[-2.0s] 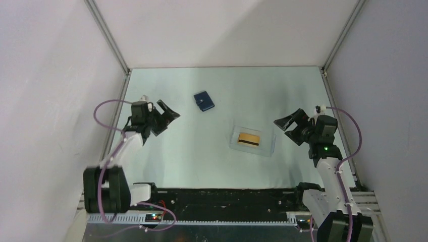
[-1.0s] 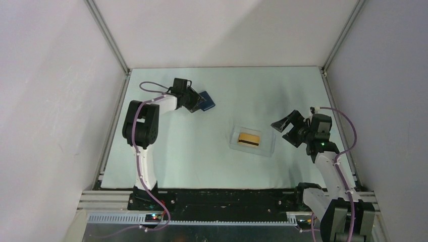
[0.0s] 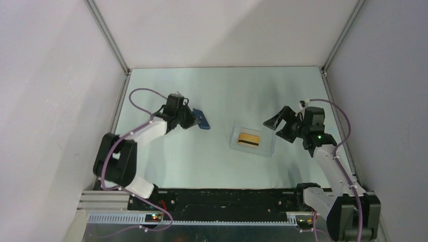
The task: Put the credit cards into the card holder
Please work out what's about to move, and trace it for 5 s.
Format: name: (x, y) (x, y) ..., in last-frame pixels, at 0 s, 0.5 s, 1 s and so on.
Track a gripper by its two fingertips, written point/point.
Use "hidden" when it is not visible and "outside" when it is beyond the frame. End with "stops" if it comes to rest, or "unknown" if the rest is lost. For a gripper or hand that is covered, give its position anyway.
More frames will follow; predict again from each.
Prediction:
dark blue card holder: (201, 119) (200, 122) (210, 116) (218, 117) (220, 122) (223, 127) (226, 128) (223, 129) stops
robot's left gripper: (199, 121)/(199, 121) (192, 130)/(192, 130) (206, 121)/(206, 121) (210, 122)/(210, 122) (203, 124)/(212, 122) (199, 127)/(216, 126) (205, 129)/(223, 130) (204, 131)/(212, 130) (181, 139)/(199, 136) (201, 134)/(217, 132) (204, 133)/(211, 132)
robot's right gripper: (264, 123)/(276, 132) (241, 126)/(252, 132) (225, 121)/(229, 127) (217, 122)/(217, 123) (218, 126)/(218, 126) (222, 135)/(223, 135) (225, 136)/(225, 136) (223, 137)/(223, 137) stops

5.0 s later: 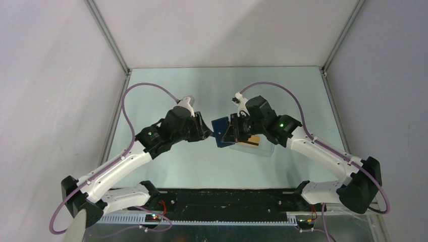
dark blue card holder: (223, 132) (223, 132) (222, 133) (221, 132) (220, 130) (220, 130) (220, 130) (218, 130) (202, 135) (207, 142) (212, 150)
robot's left gripper: (205, 132)/(211, 131) (207, 135)/(213, 134) (209, 134)/(211, 133) (202, 136)/(209, 134) (206, 136)/(212, 135) (206, 132)/(210, 132) (208, 131)/(208, 131) (203, 127)/(203, 127) (197, 129)/(197, 129) (204, 132)/(204, 132) (210, 138)/(210, 138)
robot's right gripper: (223, 140)/(224, 140) (223, 141)/(223, 140) (222, 141)/(223, 141) (221, 139)/(221, 139) (220, 138)/(221, 138) (220, 138)/(220, 138) (220, 138)/(220, 138) (219, 137)/(220, 137) (219, 136)/(233, 134) (226, 144)/(238, 136) (227, 154)/(232, 136)

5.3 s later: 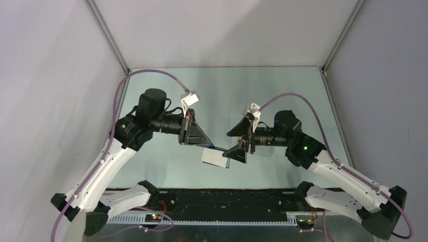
dark blue card holder: (215, 156) (217, 150) (219, 145) (222, 140) (225, 141) (228, 141) (228, 142) (227, 142) (226, 140) (226, 136) (227, 132)
robot's left gripper: (211, 142)/(211, 142) (212, 142)/(212, 142) (212, 136)/(214, 140) (199, 128)/(209, 134) (206, 133)/(212, 136) (210, 138)/(215, 140) (215, 136)/(219, 138) (222, 135)/(224, 136) (224, 134)/(224, 134) (223, 129)/(223, 129) (223, 126)/(223, 126)
robot's right gripper: (222, 153)/(226, 135) (214, 156)/(217, 139) (212, 146)/(212, 146) (227, 131)/(227, 131) (235, 129)/(235, 129) (236, 130)/(236, 130) (234, 132)/(234, 132) (232, 132)/(232, 132) (237, 125)/(241, 123) (245, 131)/(247, 127) (231, 138)/(231, 138)

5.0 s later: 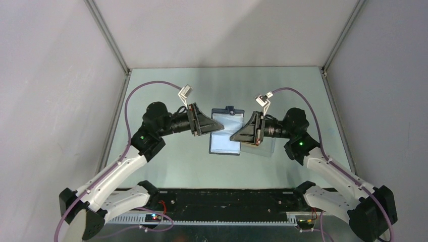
robot's left gripper: (222, 126)/(224, 126) (220, 138)/(223, 137) (224, 141)/(224, 141) (224, 146)/(224, 146) stops
robot's right gripper: (230, 137)/(230, 137) (230, 131)/(230, 131) (234, 125)/(237, 123) (229, 124)/(229, 124) (230, 124)/(230, 124) (232, 128)/(232, 128) (232, 130)/(232, 131) (240, 124)/(242, 133) (239, 133)/(243, 139) (228, 132)/(229, 137) (227, 132)/(227, 136)

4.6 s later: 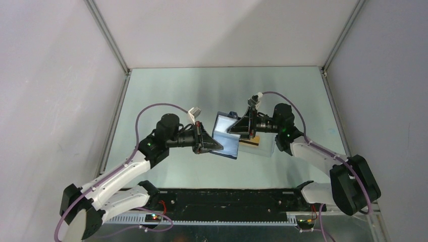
dark blue card holder: (226, 136) (226, 136) (227, 135) (229, 135) (231, 134) (253, 125) (263, 129) (265, 132) (261, 137) (256, 145) (253, 154)
clear plastic tray: (252, 140) (252, 140) (252, 140) (252, 140) (252, 140) (252, 140) (252, 140) (235, 135) (221, 133) (217, 134) (214, 134)
gold credit cards with black stripe: (249, 139) (249, 139) (249, 139) (249, 139) (249, 139) (249, 139) (249, 139) (236, 135) (221, 135) (209, 137) (202, 138)
robot's left gripper: (223, 147)/(223, 147) (223, 147)/(223, 147) (223, 146)/(223, 146) (224, 147)/(224, 147) (224, 149)/(224, 149) (218, 152)/(229, 147) (223, 139)/(234, 138) (228, 137)/(228, 137) (206, 137)/(206, 137) (187, 146)/(200, 141) (184, 130)/(199, 125)
robot's right gripper: (227, 131)/(228, 134) (227, 133)/(227, 137) (224, 137)/(224, 137) (228, 132)/(228, 134) (228, 133)/(228, 133) (252, 120)/(252, 120) (265, 127)/(265, 127) (266, 130)/(266, 130) (258, 133)/(258, 133) (253, 142)/(253, 142) (251, 145)/(257, 155)

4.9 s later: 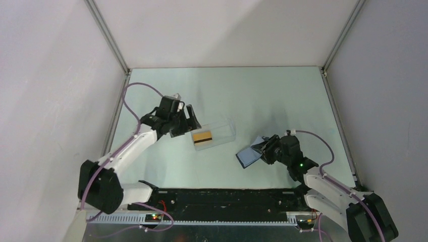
dark blue card holder: (253, 152) (253, 161) stops
clear plastic tray: (214, 134) (214, 134) (214, 134) (214, 134) (214, 135) (215, 137) (216, 138) (217, 141) stops
gold credit cards with black stripe: (202, 138) (202, 138) (202, 138) (202, 138) (202, 138) (204, 140) (205, 142) (205, 144) stops
robot's left gripper: (185, 132)/(200, 127) (185, 133)/(200, 128) (184, 137)/(200, 132) (183, 144)/(200, 141) (190, 140)/(194, 140) (197, 141)/(197, 141) (195, 145)/(195, 145) (197, 150)/(197, 150) stops
robot's right gripper: (252, 146)/(255, 152) (252, 151)/(258, 166) (266, 148)/(274, 165) (251, 135)/(265, 144) (238, 121)/(247, 125) (221, 121)/(224, 122) (215, 131)/(219, 131) (213, 145)/(218, 144) (213, 147)/(217, 146) (214, 146)/(214, 146) (211, 143)/(211, 143)

